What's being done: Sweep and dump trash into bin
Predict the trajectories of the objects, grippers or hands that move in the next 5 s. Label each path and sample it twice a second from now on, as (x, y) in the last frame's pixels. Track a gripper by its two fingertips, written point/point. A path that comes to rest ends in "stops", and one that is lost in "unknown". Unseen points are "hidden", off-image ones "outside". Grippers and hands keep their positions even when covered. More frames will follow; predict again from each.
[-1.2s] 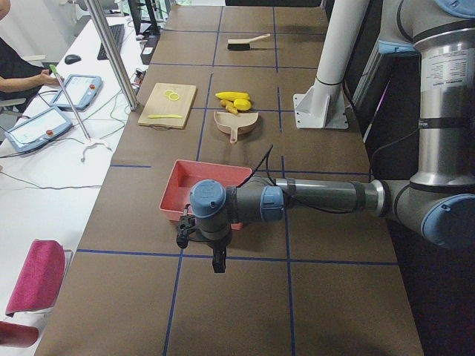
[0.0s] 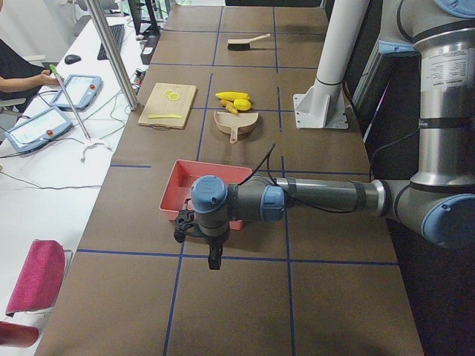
robot's left gripper: (217, 263)/(220, 236) (203, 234)/(212, 210) (192, 200)/(205, 180) (184, 175)/(200, 158) (183, 147)/(200, 133) (189, 132)/(207, 121) (191, 131)/(210, 122) stops
robot's right gripper: (240, 3)/outside (240, 2)/outside (239, 1)/outside (236, 1)/outside (234, 9)/(235, 4) (240, 22)/(242, 17) (250, 32)/(251, 26) (255, 39)/(255, 32) (257, 42)/(258, 36) stops

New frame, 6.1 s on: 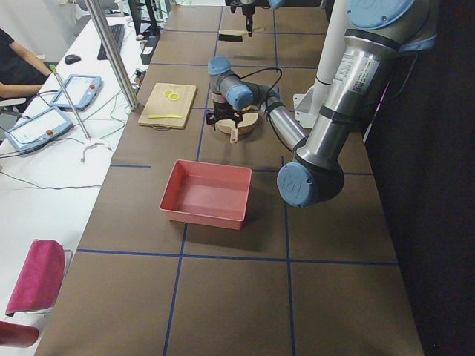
hand brush with black bristles: (237, 34) (236, 34) (235, 35) (235, 34) (235, 35) (236, 39) (237, 42) (238, 47) (239, 58) (241, 70) (242, 80)
robot's left gripper: (220, 128)/(239, 127) (226, 127)/(244, 126) (226, 132)/(245, 131) (227, 137)/(245, 136) (228, 139)/(244, 138) (228, 143)/(235, 143) stops
robot's right gripper: (249, 36)/(250, 34) (249, 36)/(249, 34) (248, 36)/(249, 34) (248, 36)/(249, 34) (249, 36)/(249, 34) (249, 36)/(249, 34) (249, 37)/(250, 35) (252, 49)/(252, 47) (252, 64)/(253, 62) (254, 73)/(254, 70) (257, 79)/(257, 76)

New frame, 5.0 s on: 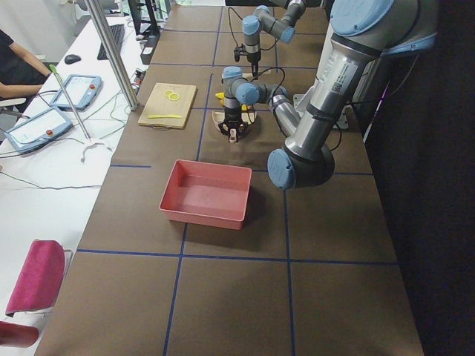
hand brush with black bristles: (242, 80) (242, 86) (241, 91) (241, 96) (242, 97) (243, 98) (243, 100) (242, 101) (240, 102) (238, 103) (235, 96)
yellow corn cob: (232, 96) (232, 98) (231, 101) (231, 104) (230, 105) (230, 107) (229, 110) (230, 113) (232, 113) stops
yellow toy potato: (242, 105) (244, 109) (246, 113) (247, 117) (245, 117) (244, 118) (243, 119) (244, 118) (246, 118) (249, 117) (250, 115)
orange-yellow ginger root: (229, 107) (228, 109) (227, 111) (226, 112) (225, 114) (225, 115) stops
robot's right gripper: (257, 78)/(257, 75) (259, 87)/(259, 84) (260, 93)/(260, 90) (259, 96)/(258, 93) (259, 97)/(259, 94) (262, 98)/(261, 95) (261, 104)/(261, 101) (261, 108)/(260, 105) (259, 109)/(259, 105) (257, 105)/(257, 102) (254, 98)/(254, 95)

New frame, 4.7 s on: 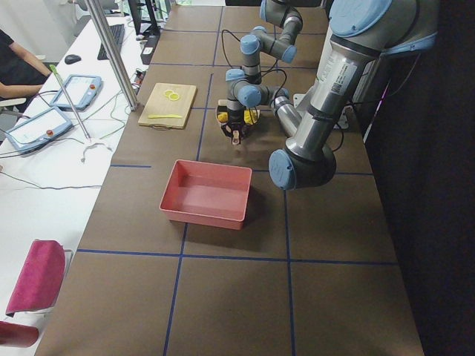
beige dustpan: (237, 120) (237, 117) (227, 112) (215, 105) (203, 113) (191, 139) (179, 166) (182, 189) (186, 212) (189, 209) (192, 204)
hand brush with black bristles: (237, 103) (233, 92) (230, 73) (227, 52) (224, 37) (221, 30) (218, 23) (219, 23) (219, 23) (222, 26) (226, 28)
yellow corn cob: (235, 113) (235, 111) (224, 104) (212, 97) (199, 103) (183, 129) (167, 154) (175, 174) (185, 193) hidden hidden
yellow toy potato: (250, 116) (250, 114) hidden hidden hidden hidden (194, 162) (201, 180) (208, 200) (212, 197) (215, 193)
orange-yellow ginger root: (226, 119) (226, 117) (217, 111) (207, 105) (196, 112) (184, 139) (172, 166) (176, 186) (182, 206) (211, 208) (238, 209)
robot's left gripper: (234, 143)/(240, 143) (235, 141)/(242, 140) (236, 137)/(242, 136) (226, 128)/(233, 127) (209, 132)/(216, 130) (196, 152)/(203, 148) (209, 190)/(216, 185) (221, 221)/(229, 215) (217, 239)/(227, 235) (214, 234)/(224, 232) (212, 217)/(223, 217)
robot's right gripper: (257, 104)/(256, 101) (253, 91)/(253, 88) (252, 69)/(252, 67) (244, 51)/(244, 48) (240, 39)/(240, 37) (236, 29)/(236, 27) (234, 26)/(234, 23) (234, 25)/(234, 23) (234, 26)/(234, 23) (236, 26)/(236, 24) (240, 31)/(241, 29)

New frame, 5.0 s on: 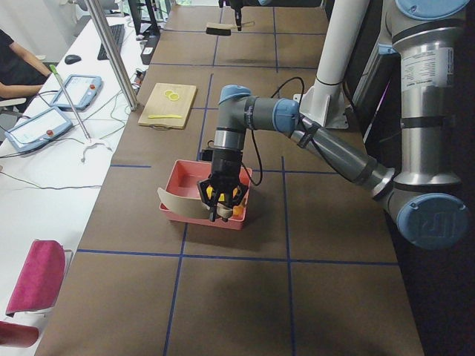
beige dustpan: (192, 205) (195, 189) (198, 173) (200, 156) (201, 139) (202, 122) (203, 122) (205, 121) (218, 117) (231, 113) (236, 114)
hand brush with black bristles: (226, 28) (229, 29) (232, 30) (236, 32) (239, 36) (243, 40) stops
yellow toy potato: (216, 194) (207, 193) (197, 192) (193, 191) stops
orange-yellow ginger root: (237, 209) (238, 204) (239, 199) stops
robot's left gripper: (212, 218)/(223, 218) (209, 207)/(220, 208) (213, 196)/(224, 196) (216, 172)/(226, 171) (216, 151)/(225, 150) (218, 146)/(226, 145) (218, 145)/(227, 144) (219, 144)/(227, 143) (223, 138)/(231, 138) (228, 137)/(235, 137) (231, 139)/(237, 139)
robot's right gripper: (240, 31)/(240, 29) (242, 32)/(242, 30) (244, 32)/(244, 30) (251, 33)/(251, 31) (255, 40)/(255, 38) (256, 42)/(256, 40) (255, 43)/(255, 39) (254, 41)/(253, 36) (244, 30)/(245, 24) (238, 20)/(239, 16) (236, 18)/(238, 14)

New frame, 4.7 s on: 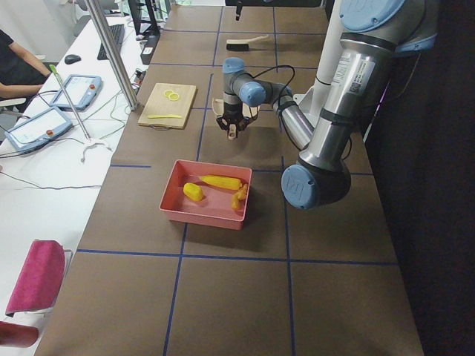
beige dustpan: (236, 112) (236, 115) (236, 118) (234, 119) (235, 119) stops
robot's left gripper: (230, 136)/(237, 137) (230, 141)/(237, 141) (230, 141)/(236, 141) (229, 141)/(236, 141) (230, 141)/(236, 141) (230, 139)/(236, 139) (228, 140)/(235, 140) (217, 142)/(235, 143) (216, 138)/(235, 138) (198, 142)/(217, 138) (196, 164)/(210, 152)
robot's right gripper: (237, 19)/(238, 15) (236, 18)/(238, 14) (233, 17)/(235, 13) (232, 17)/(234, 12) (232, 17)/(234, 12) (232, 17)/(234, 12) (232, 17)/(233, 12) (232, 17)/(233, 12) (231, 16)/(233, 11) (229, 11)/(231, 7) (232, 6)/(233, 2)

